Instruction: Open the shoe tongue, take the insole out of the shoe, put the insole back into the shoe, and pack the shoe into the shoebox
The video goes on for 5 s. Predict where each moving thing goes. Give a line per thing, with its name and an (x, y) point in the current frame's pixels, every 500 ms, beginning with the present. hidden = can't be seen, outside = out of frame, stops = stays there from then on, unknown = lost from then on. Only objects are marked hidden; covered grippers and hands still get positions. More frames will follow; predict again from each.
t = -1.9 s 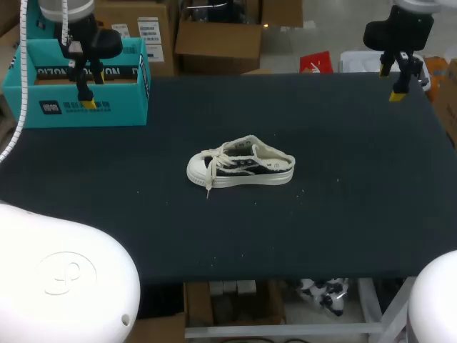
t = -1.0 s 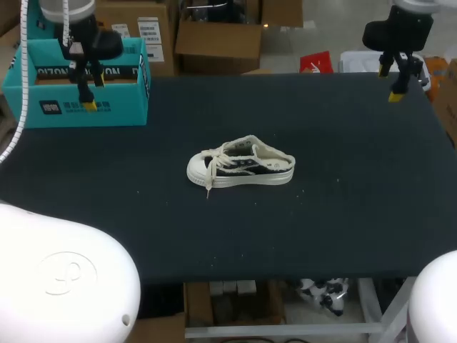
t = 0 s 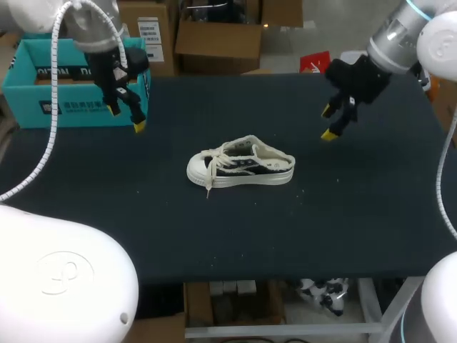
robot's left gripper: (127, 116) (138, 117) (179, 126) (200, 131) (209, 137) (211, 138) (215, 139) (216, 139) (220, 139) (236, 139) (246, 144)
robot's right gripper: (328, 123) (325, 125) (304, 143) (302, 159) (288, 165) (281, 167) (279, 167) stops

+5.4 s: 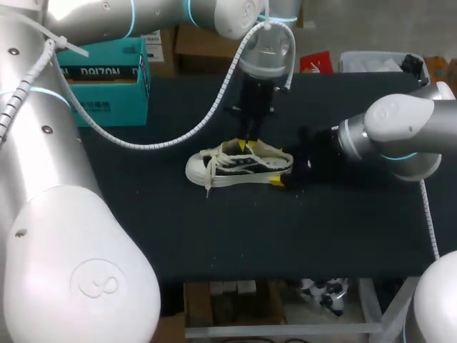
robot's left gripper: (245, 144) (227, 144) (204, 140) (203, 142) (211, 121) (219, 114) (232, 120) (249, 134) (250, 149) (248, 163) (245, 170)

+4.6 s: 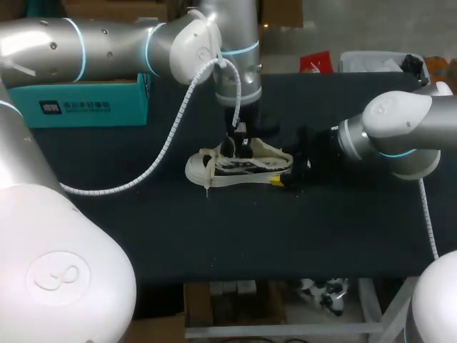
blue and white insole: (241, 167) (241, 167) (241, 168) (241, 168) (241, 168) (241, 166) (241, 164) (242, 162) (244, 158) (246, 155) (249, 151)
robot's left gripper: (248, 164) (244, 171) (246, 173) (246, 171) (247, 170) (246, 165) (246, 158) (249, 157) (256, 145) (255, 142) (255, 140)

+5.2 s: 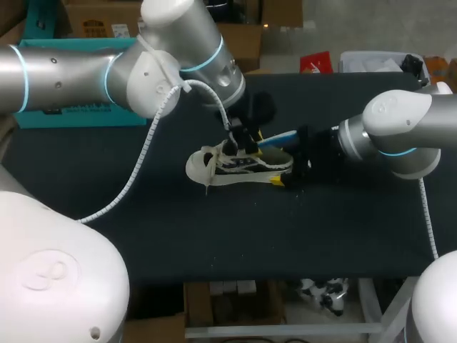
blue and white insole: (251, 150) (251, 150) (254, 149) (262, 144) (276, 136) (286, 122) (289, 101) (251, 102) (202, 107) (178, 120) (161, 134)
robot's left gripper: (258, 143) (259, 139) (266, 140) (270, 136) (287, 126) (295, 110) (294, 86) (256, 79) (200, 92) (163, 115) (148, 128)
robot's right gripper: (277, 167) (277, 167) (277, 167) (278, 167) (285, 167) (304, 157) (311, 140) (301, 123) (282, 116) (262, 129) (258, 134)

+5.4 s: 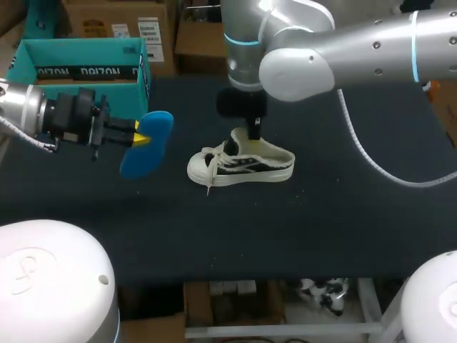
black and white canvas shoe: (241, 161) (244, 162) (247, 163) (250, 166) (254, 171) (257, 176) stops
blue and white insole: (147, 145) (162, 127) (177, 110) (187, 99) (194, 93) (201, 88) (206, 90) (210, 97) (213, 111) (217, 124) (222, 128)
robot's left gripper: (144, 133) (149, 128) (168, 103) (190, 81) (195, 77) (197, 76) (202, 79) (203, 77) (196, 83) (209, 110) (207, 111)
robot's right gripper: (257, 137) (257, 139) (260, 140) (260, 155) (266, 160) (274, 165) (277, 168) (287, 164) (291, 156) (318, 167) (323, 177)

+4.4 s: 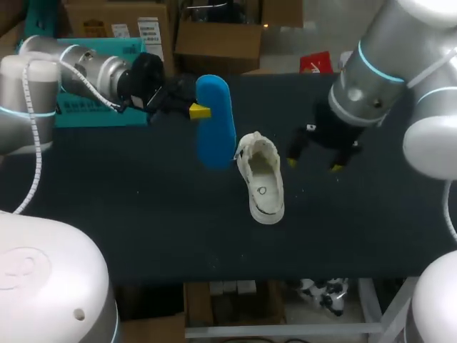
blue and white insole: (216, 123) (221, 127) (225, 128) (226, 127) (226, 127) (226, 127) (226, 127) (226, 127) (235, 131) (251, 135) (266, 144)
robot's left gripper: (206, 106) (207, 110) (214, 108) (214, 108) (214, 108) (214, 108) (214, 108) (214, 108) (221, 114) (240, 119) (256, 134)
robot's right gripper: (315, 163) (322, 176) (324, 178) (321, 182) (319, 173) (310, 171) (306, 173) (302, 174) (300, 175) (295, 174) (285, 174)

